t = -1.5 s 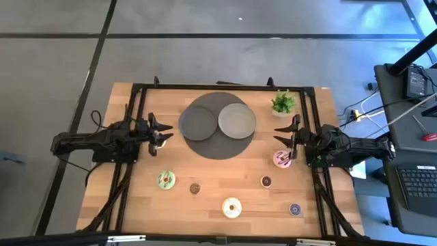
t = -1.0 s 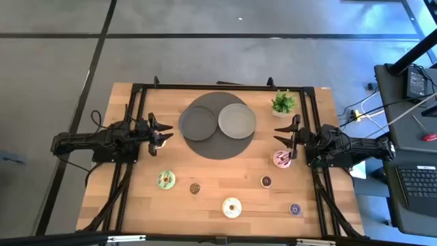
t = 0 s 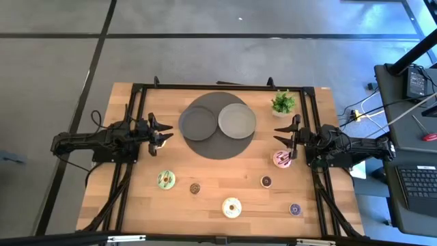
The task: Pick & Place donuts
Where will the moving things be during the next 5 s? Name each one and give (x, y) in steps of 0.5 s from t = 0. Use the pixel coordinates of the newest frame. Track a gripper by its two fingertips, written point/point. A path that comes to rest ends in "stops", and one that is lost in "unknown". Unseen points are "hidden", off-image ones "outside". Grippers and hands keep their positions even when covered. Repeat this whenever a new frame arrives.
robot's left gripper: (173, 128)/(173, 134) (173, 128)/(173, 134) (173, 128)/(173, 134) (173, 128)/(173, 134) (173, 128)/(173, 134) (173, 128)/(173, 134) (173, 126)/(173, 132) (172, 125)/(173, 133) (172, 123)/(173, 131) (163, 121)/(169, 128) (152, 134)/(160, 141)

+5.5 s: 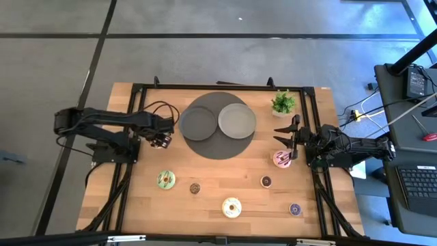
large chocolate-drizzled donut: (158, 139) (158, 139) (158, 139) (183, 122) (192, 112) (195, 113) stops
robot's left gripper: (151, 136)/(159, 141) (152, 136)/(156, 138) (153, 137)/(155, 137) (180, 120)/(181, 120) (189, 111)/(190, 111) (191, 111)/(192, 112) (191, 111)/(193, 112) (190, 111)/(194, 112) (185, 112)/(190, 114) (184, 140)/(186, 145) (173, 169)/(174, 175)

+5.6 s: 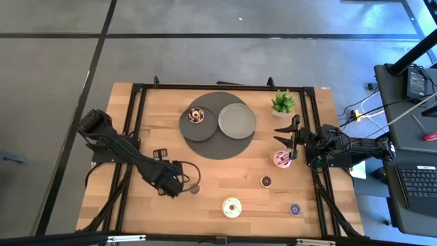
large green donut: hidden hidden (166, 180) (166, 180) (167, 180) (172, 178) (179, 168) (189, 131) stops
robot's left gripper: (167, 168)/(167, 171) (169, 170)/(170, 172) (169, 167)/(170, 175) (168, 170)/(169, 178) (164, 170)/(165, 177) (167, 173)/(167, 176) (180, 162)/(180, 163) (183, 129)/(184, 129) (187, 128)/(188, 128) stops

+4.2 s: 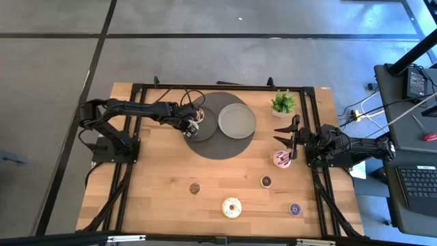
small chocolate-glazed donut: (266, 182) (266, 182) (266, 182) (266, 182) (266, 182) (266, 182) (266, 182) (267, 182) (265, 182) (254, 162) (241, 127)
robot's left gripper: (186, 126)/(187, 126) (186, 126)/(187, 126) (185, 124)/(188, 127) (198, 122)/(201, 126) (207, 145)/(208, 150) (207, 150)/(207, 155) stops
robot's right gripper: (273, 136)/(274, 131) (273, 136)/(274, 131) (274, 137)/(274, 131) (273, 139)/(273, 133) (266, 170)/(264, 164) (265, 180)/(264, 174) (267, 183)/(265, 177) (266, 183)/(265, 178) (266, 181)/(266, 179) (252, 165)/(252, 164) (241, 116)/(241, 116)

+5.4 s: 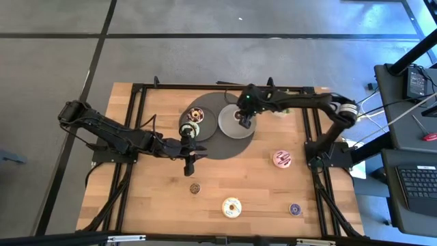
small brown sprinkled donut: (195, 188) (195, 188) (195, 188) (195, 188) (195, 188) (195, 188) hidden hidden (195, 188) (195, 188) (205, 173)
robot's left gripper: (207, 150)/(207, 155) (207, 150)/(207, 155) (207, 150)/(207, 155) (207, 150)/(207, 155) (207, 150)/(207, 155) (207, 151)/(207, 157) (205, 180)/(203, 185) (198, 191)/(196, 196) (196, 190)/(194, 195) (196, 191)/(195, 195) (200, 188)/(200, 189)
robot's right gripper: (239, 114)/(240, 114) (238, 115)/(238, 114) (238, 115)/(238, 114) (238, 115)/(238, 114) (238, 116)/(239, 113) (235, 115)/(237, 110) (243, 144)/(244, 139) (249, 141)/(250, 136) stops

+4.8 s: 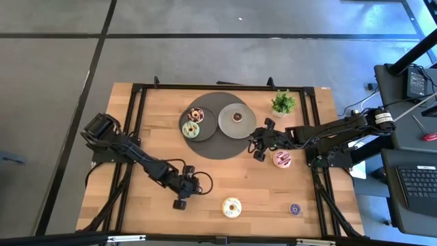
small brown sprinkled donut: (195, 188) (218, 150) hidden (233, 123) stops
robot's left gripper: (195, 192)/(195, 194) (219, 153)/(219, 154) (231, 125)/(231, 126) (236, 124)/(236, 125) (234, 125)/(235, 126) (234, 125)/(234, 126) (233, 123)/(235, 127) (229, 121)/(231, 125) (228, 138)/(229, 142) (219, 142)/(220, 147) (218, 136)/(220, 140)
robot's right gripper: (249, 141)/(250, 136) (249, 142)/(250, 137) (251, 143)/(253, 138) (252, 143)/(253, 138) (252, 143)/(253, 138) (252, 143)/(253, 138) (252, 143)/(253, 138) (252, 143)/(253, 138) (272, 172)/(272, 166) (290, 204)/(288, 197) (296, 211)/(294, 205)

